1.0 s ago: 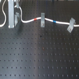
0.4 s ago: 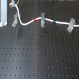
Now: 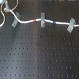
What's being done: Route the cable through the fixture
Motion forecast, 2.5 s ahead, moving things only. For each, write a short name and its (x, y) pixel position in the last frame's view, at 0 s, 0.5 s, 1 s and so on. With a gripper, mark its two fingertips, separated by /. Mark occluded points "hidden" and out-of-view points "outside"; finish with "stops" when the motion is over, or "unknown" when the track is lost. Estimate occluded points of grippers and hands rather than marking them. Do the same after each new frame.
white cable with red and blue bands: (31, 21) (31, 21) (32, 22) (33, 22) (32, 21) (32, 20)
robot gripper: (8, 11)/(7, 10) (10, 5)/(9, 4) (13, 8)/(13, 6) (15, 10)/(14, 9) (12, 11)/(11, 10) (10, 15)/(10, 14)

